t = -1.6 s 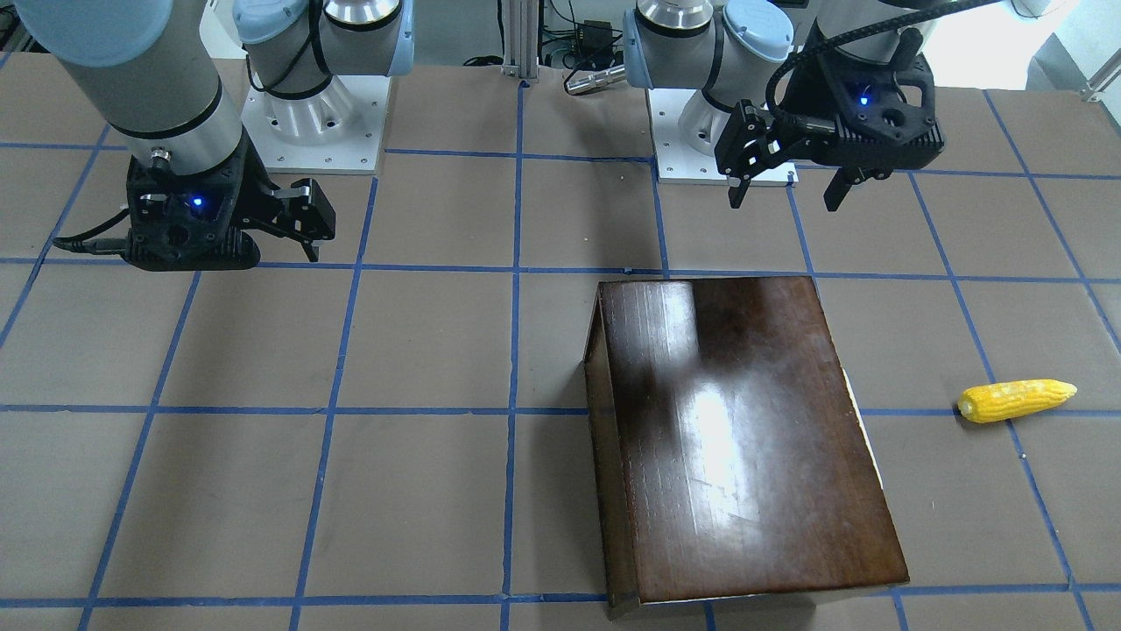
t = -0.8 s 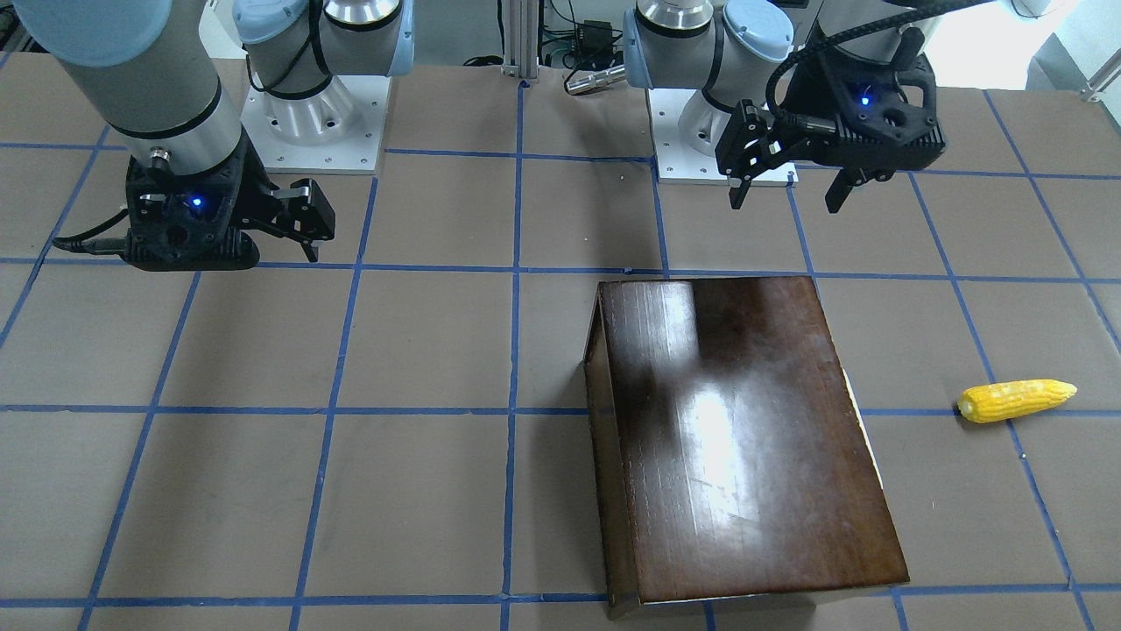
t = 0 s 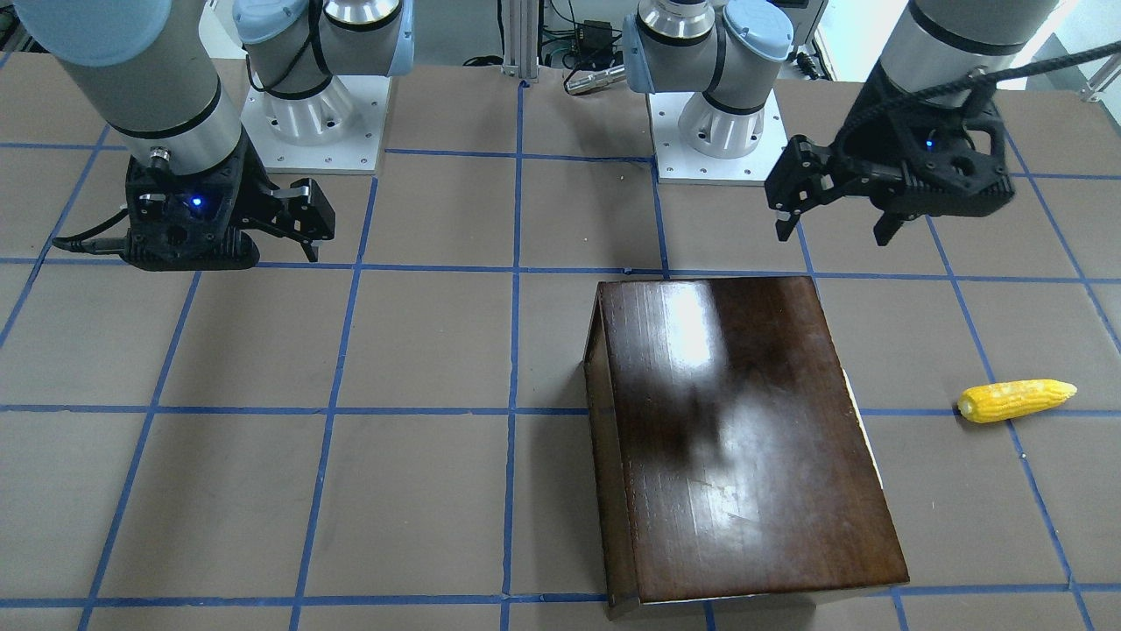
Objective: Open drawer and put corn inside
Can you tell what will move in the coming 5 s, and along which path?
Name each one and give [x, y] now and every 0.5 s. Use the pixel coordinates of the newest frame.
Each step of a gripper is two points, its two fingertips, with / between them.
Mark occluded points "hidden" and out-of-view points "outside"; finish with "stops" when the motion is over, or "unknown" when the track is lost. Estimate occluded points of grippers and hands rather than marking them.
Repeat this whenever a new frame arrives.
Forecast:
robot's left gripper: [872, 240]/[782, 236] [958, 271]/[878, 265] [978, 313]/[910, 301] [960, 380]/[903, 365] [941, 419]/[888, 406] [924, 429]/[873, 421] [906, 432]/[855, 425] [896, 436]/[846, 426] [890, 438]/[841, 427] [883, 434]/[835, 426] [889, 438]/[841, 433]

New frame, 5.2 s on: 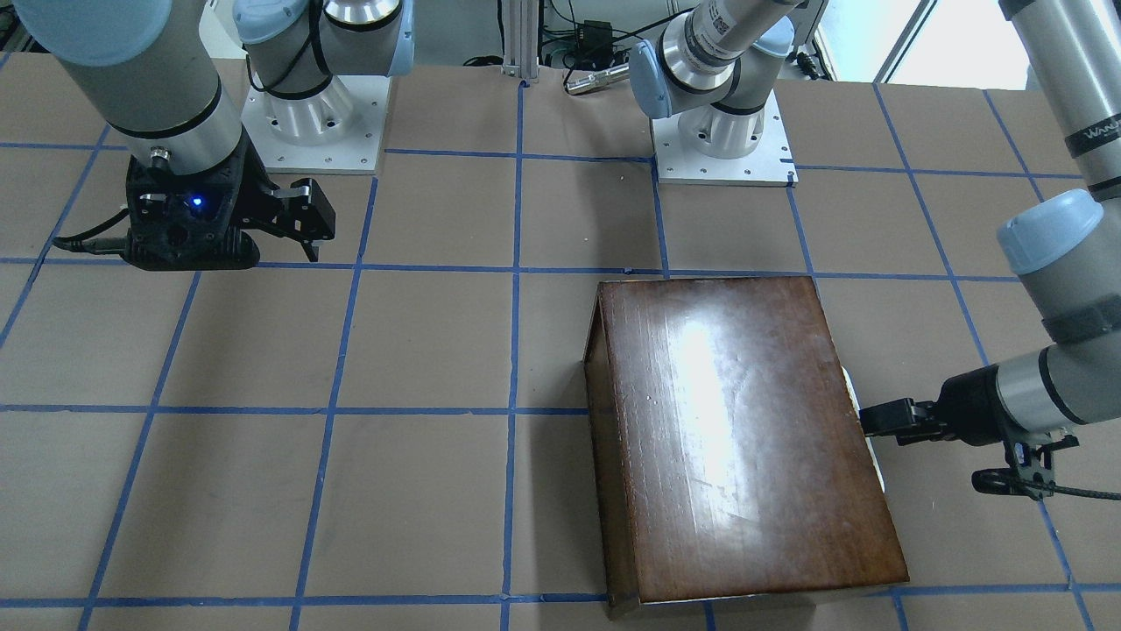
wooden drawer with white handle: [750, 429] [759, 429] [769, 429] [784, 429] [800, 429] [819, 428] [835, 427] [846, 426] stops
robot's left gripper: [891, 438]/[842, 434] [906, 433]/[854, 430] [916, 431]/[864, 428] [932, 426]/[879, 425] [946, 423]/[895, 423] [965, 419]/[915, 418] [980, 414]/[931, 413] [987, 410]/[939, 408] [992, 408]/[943, 405] [1022, 394]/[964, 385] [1058, 376]/[996, 348]

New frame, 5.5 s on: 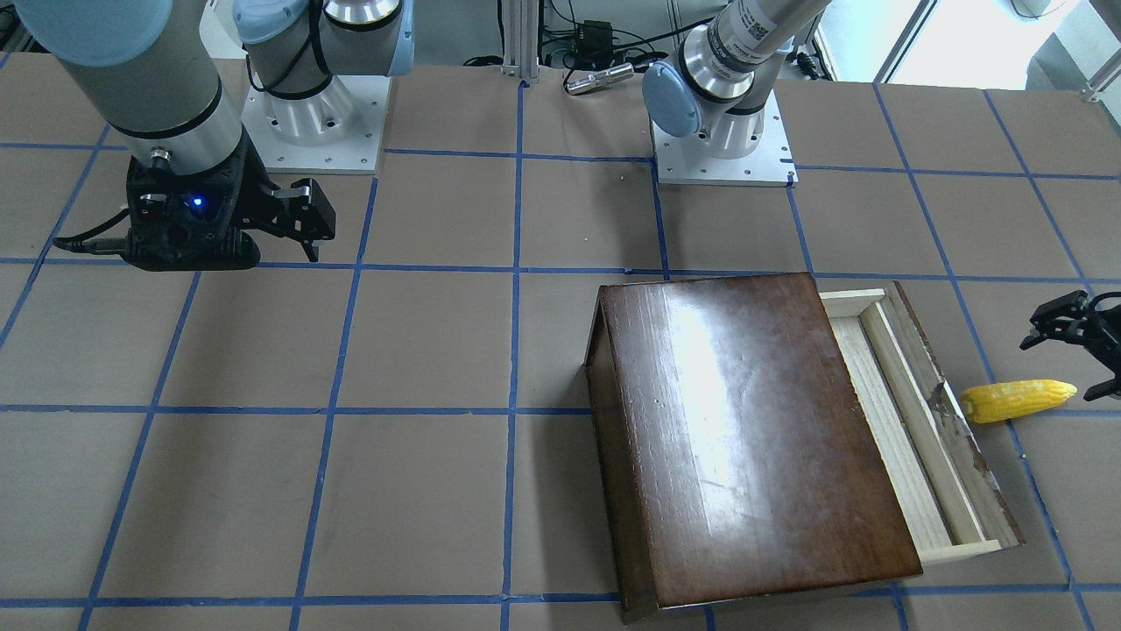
yellow corn cob: [1016, 400] [1016, 400] [1016, 400] [1016, 400] [1016, 400] [1018, 399] [1026, 396] [1033, 393] [1043, 375] [1054, 356] [1040, 348]
robot's left gripper: [1080, 394]/[1022, 347] [1057, 403]/[1017, 346] [1028, 419]/[995, 364] [1018, 417]/[988, 363] [1012, 422]/[983, 369] [1004, 424]/[979, 380] [999, 416]/[987, 395] [1017, 409]/[1006, 392] [1041, 391]/[1028, 373] [1056, 371]/[1038, 353] [1042, 367]/[1018, 351]

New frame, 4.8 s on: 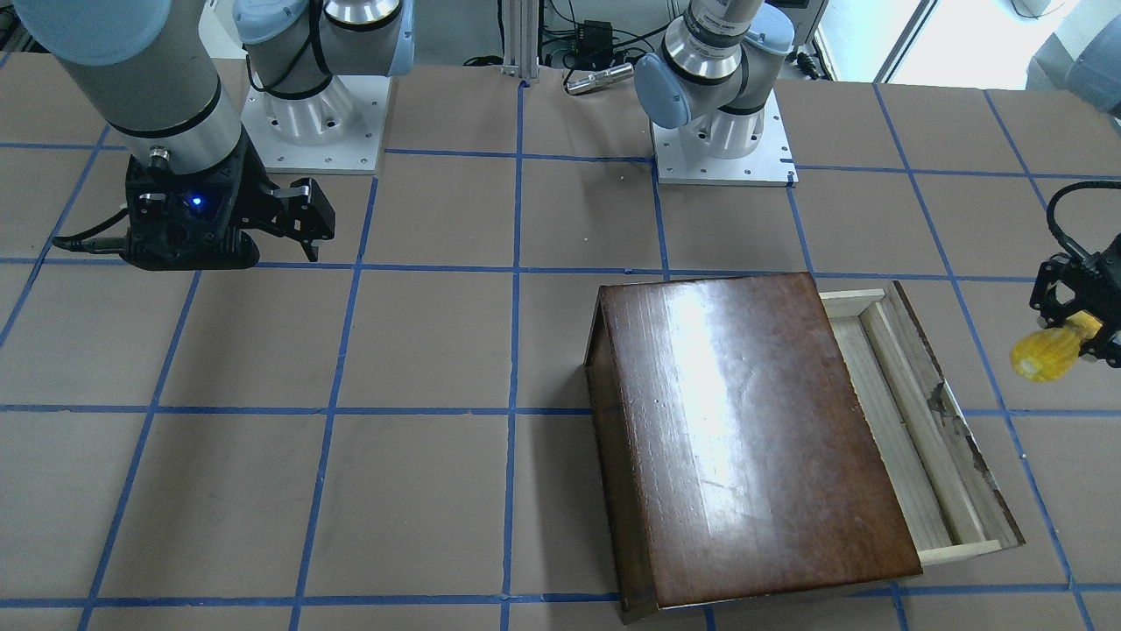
yellow corn cob: [1060, 345] [1016, 351] [971, 358] [940, 373] [915, 388] [902, 398] [888, 409] [881, 415] stops
robot's left gripper: [1055, 365]/[1034, 348] [1018, 373]/[991, 361] [970, 385]/[945, 381] [921, 406]/[900, 407] [920, 410]/[899, 413] [933, 410]/[890, 416] [959, 405]/[890, 413] [961, 383]/[886, 390] [863, 298]/[776, 295] [800, 247]/[714, 239] [801, 243]/[715, 234]

